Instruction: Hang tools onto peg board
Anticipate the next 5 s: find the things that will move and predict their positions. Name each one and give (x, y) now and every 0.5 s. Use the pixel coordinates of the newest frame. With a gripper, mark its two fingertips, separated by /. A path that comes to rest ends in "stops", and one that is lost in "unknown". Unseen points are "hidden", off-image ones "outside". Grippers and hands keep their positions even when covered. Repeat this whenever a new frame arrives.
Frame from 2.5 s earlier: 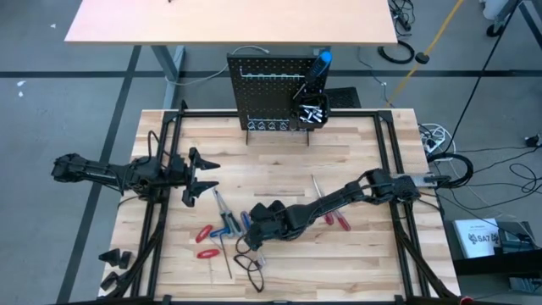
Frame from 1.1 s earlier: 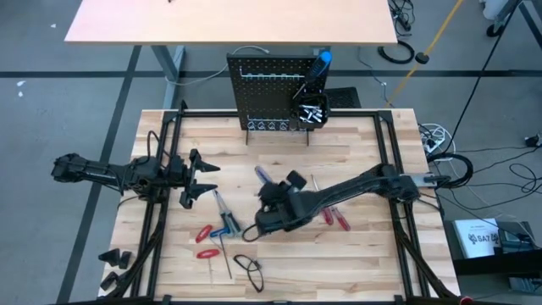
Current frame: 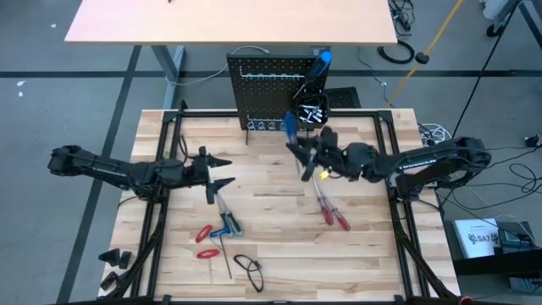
blue-handled screwdriver: (293, 138) (269, 149) (246, 160) (236, 164) (236, 165) (235, 165) (233, 164) (232, 162) (237, 161) (238, 164) (255, 146)
robot's left gripper: (232, 162)/(235, 178) (237, 165)/(238, 182) (247, 173)/(244, 191) (247, 176)/(244, 190) (246, 179)/(246, 180) (241, 179)/(241, 179) (239, 179)/(239, 179) (239, 174)/(239, 174) (244, 174)/(244, 175) (245, 175)/(245, 176) (245, 175)/(245, 179)
robot's right gripper: (287, 143)/(290, 138) (267, 139)/(269, 133) (235, 168)/(236, 161) (233, 170)/(235, 163) (232, 172)/(235, 162) (240, 182)/(244, 163) (235, 181)/(239, 165) (235, 174)/(238, 164) (236, 172)/(238, 165) (238, 171)/(238, 170) (238, 170)/(238, 170)

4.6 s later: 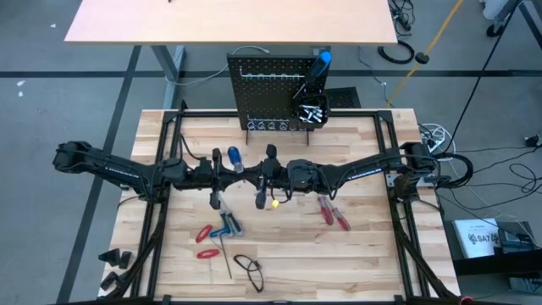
blue-handled screwdriver: (238, 164) (259, 141) (280, 118) (298, 97) (299, 85) (301, 79) (302, 79) (302, 77) (302, 74) stops
robot's right gripper: (238, 172)/(238, 171) (240, 166)/(240, 166) (279, 134)/(280, 134) (290, 103)/(291, 103) (292, 91)/(292, 91) (293, 87)/(294, 87) (295, 85)/(295, 85) (294, 81)/(295, 81) (298, 81)/(298, 81) (296, 84)/(301, 83) (290, 91)/(301, 87)

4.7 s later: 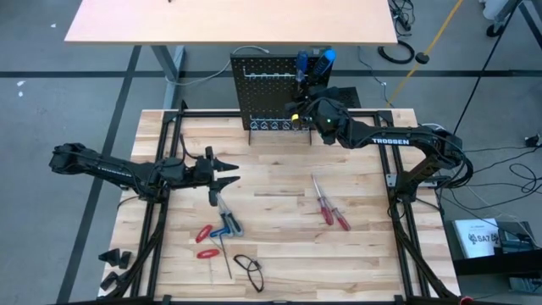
robot's left gripper: (239, 167)/(240, 177) (239, 167)/(240, 177) (239, 167)/(240, 177) (239, 169)/(240, 179) (240, 184)/(238, 194) (237, 197)/(233, 208) (237, 200)/(233, 211) (237, 199)/(234, 209) (237, 196)/(235, 206) (241, 204)/(239, 213) (239, 185)/(239, 194)
robot's right gripper: (294, 85)/(301, 83) (287, 95)/(299, 89) (279, 111)/(290, 104) (272, 151)/(280, 143) (275, 193)/(280, 183) (311, 205)/(320, 198) (311, 211)/(320, 204) (288, 209)/(292, 197) (324, 210)/(333, 202) (323, 218)/(332, 211) (320, 217)/(329, 211)

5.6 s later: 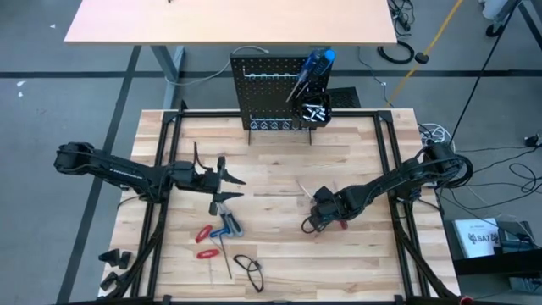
red-handled screwdriver: (316, 201) (293, 204) (279, 210) (267, 204) (264, 197) (264, 198) (266, 197) (268, 177) (268, 166) (268, 154) (268, 163)
robot's left gripper: (246, 184)/(244, 194) (246, 186)/(244, 197) (249, 187)/(248, 194) (258, 197)/(257, 204) (261, 202)/(260, 209) (259, 207)/(258, 210) (261, 203)/(261, 204) (262, 188)/(262, 189) (267, 149)/(267, 150) (277, 161)/(277, 161) (274, 177)/(274, 178)
robot's right gripper: (321, 216)/(326, 212) (297, 205)/(299, 198) (289, 203)/(285, 198) (273, 194)/(269, 190) (275, 186)/(272, 182) (277, 186)/(272, 183) (279, 189)/(272, 177) (312, 188)/(316, 169) (326, 179)/(338, 163) (301, 185)/(312, 167) (278, 196)/(281, 176)

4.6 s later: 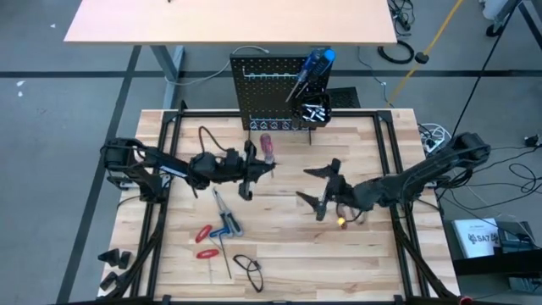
red-handled screwdriver: (268, 152) (268, 164) (270, 167) (271, 167) (270, 165) (269, 165) (269, 164) (269, 164) (269, 164) (269, 159) (271, 145)
robot's left gripper: (275, 165)/(275, 166) (275, 178)/(274, 179) (275, 180)/(275, 181) (279, 178)/(278, 182) (273, 172)/(274, 184) (268, 161)/(270, 181) (271, 156)/(272, 178) (273, 158)/(274, 175) (273, 162)/(274, 168) (273, 160)/(274, 165) (270, 137)/(272, 142)
robot's right gripper: (296, 191)/(304, 171) (273, 196)/(275, 177) (268, 186)/(270, 176) (269, 182)/(269, 182) (271, 180)/(271, 179) (272, 180)/(272, 180) (272, 179)/(272, 178) (272, 179)/(272, 178) (272, 179)/(272, 178) (274, 183)/(277, 175) (306, 178)/(311, 168)

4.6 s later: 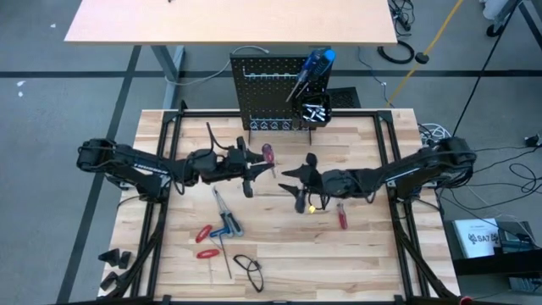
red-handled screwdriver: (269, 158) (272, 142) (274, 127) (279, 119) (282, 111) (282, 111) (284, 114) (286, 117) (286, 124) stops
robot's left gripper: (273, 157)/(274, 163) (271, 132)/(273, 137) (278, 127)/(280, 131) (278, 111)/(280, 116) (284, 109)/(287, 113) (283, 108)/(286, 112) (284, 112)/(287, 116) (286, 117)/(289, 120) (286, 119)/(291, 125) (280, 120)/(288, 130) (279, 131)/(285, 142)
robot's right gripper: (279, 184)/(282, 174) (312, 174)/(317, 165) (318, 171)/(323, 162) stops

